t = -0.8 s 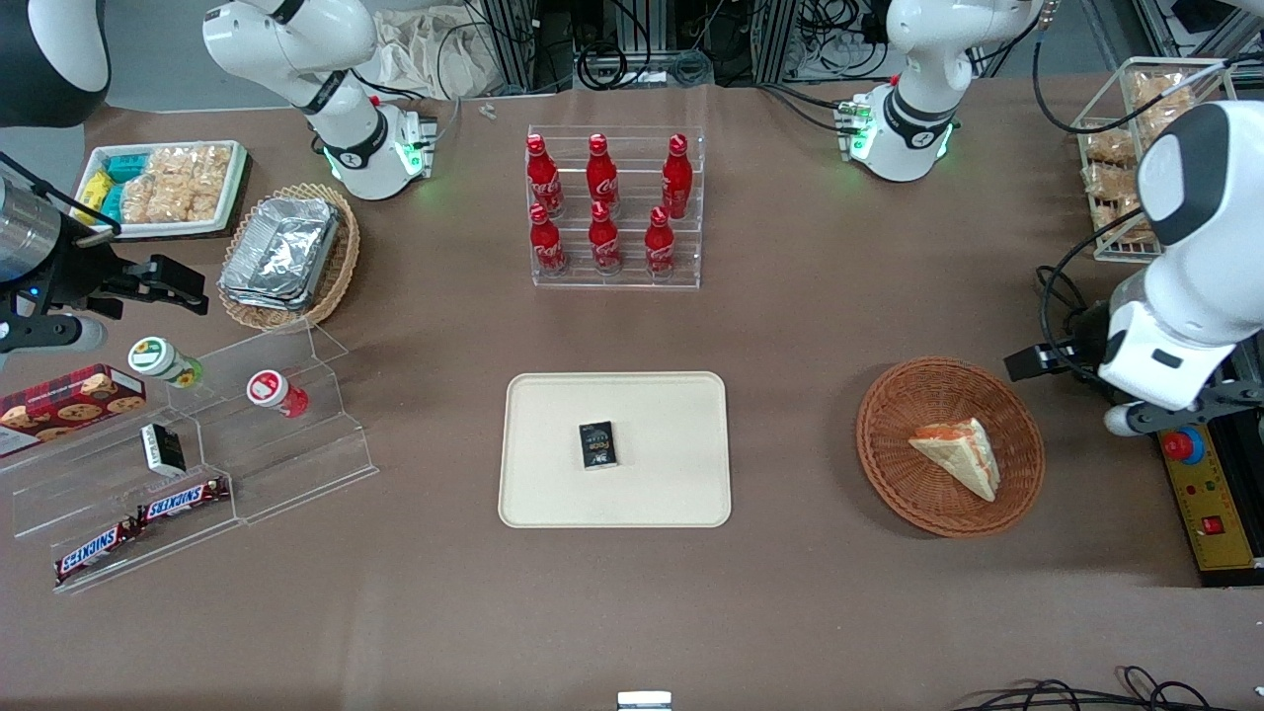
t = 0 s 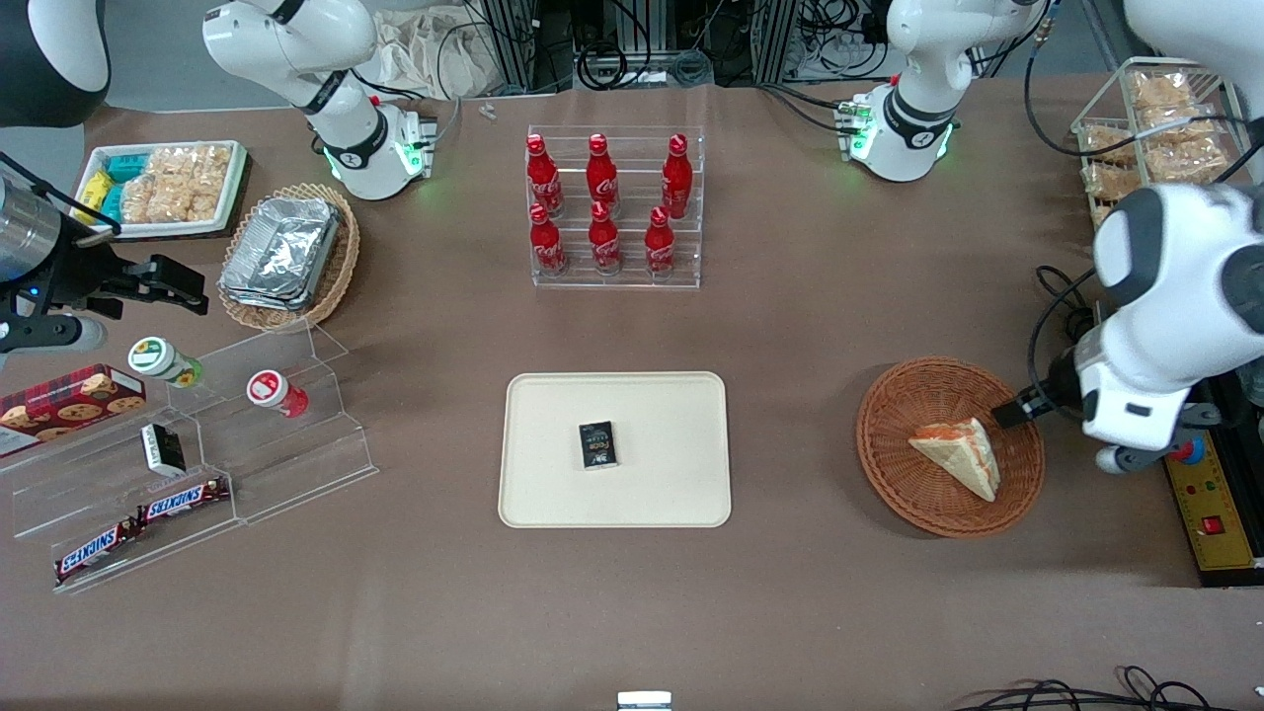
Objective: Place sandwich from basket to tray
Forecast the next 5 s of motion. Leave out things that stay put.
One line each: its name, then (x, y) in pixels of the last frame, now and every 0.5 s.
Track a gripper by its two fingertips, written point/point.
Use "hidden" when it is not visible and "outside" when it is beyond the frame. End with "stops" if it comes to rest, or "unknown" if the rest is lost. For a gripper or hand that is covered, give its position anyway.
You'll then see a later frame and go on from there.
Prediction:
triangular sandwich: (960, 454) (960, 454) (960, 454) (960, 454) (961, 454) (952, 441) (926, 413) hidden hidden (709, 456) (709, 456)
gripper: (1008, 427)/(1062, 395) (998, 451)/(1033, 411) (985, 465)/(1012, 420) (963, 463)/(989, 418) (957, 460)/(975, 429) (976, 439)/(987, 423) (921, 405)/(933, 398) (759, 431)/(772, 430) (710, 438)/(722, 436) (702, 437)/(714, 435) (700, 453)/(750, 443)

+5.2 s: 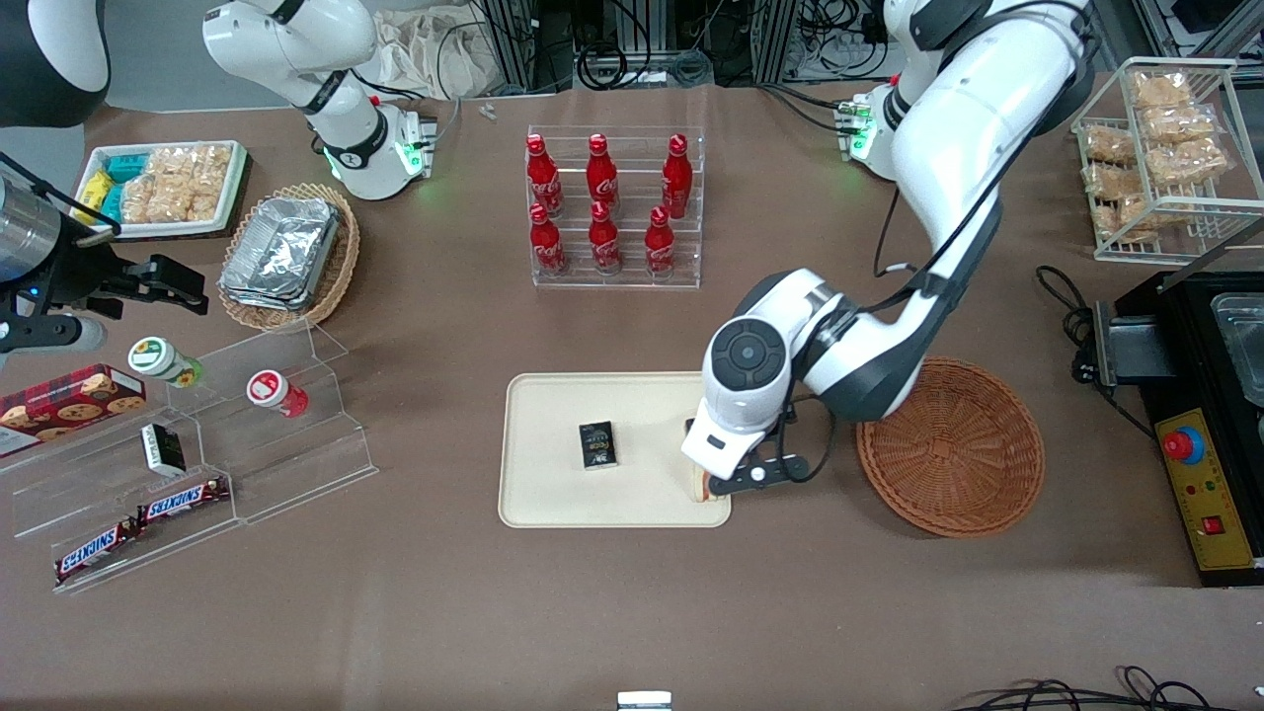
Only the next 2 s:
gripper: (717, 451)/(775, 436) (850, 440)/(912, 410) (905, 420)/(965, 388) (907, 399)/(972, 372) (934, 366)/(1003, 350)

